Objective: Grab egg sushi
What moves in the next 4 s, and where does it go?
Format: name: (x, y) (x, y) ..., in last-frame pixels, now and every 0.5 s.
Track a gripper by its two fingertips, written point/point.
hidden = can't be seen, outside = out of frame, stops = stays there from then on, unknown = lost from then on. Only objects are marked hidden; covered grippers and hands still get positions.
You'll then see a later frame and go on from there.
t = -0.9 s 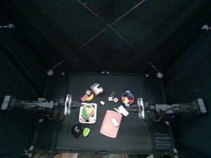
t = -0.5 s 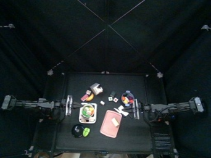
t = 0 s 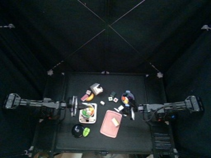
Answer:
right gripper: (119, 111)/(119, 112) (122, 111)/(123, 112) (123, 112)/(123, 114) (120, 114)/(122, 119) (117, 115)/(119, 123) (116, 117)/(118, 125) (116, 119)/(117, 126) stops

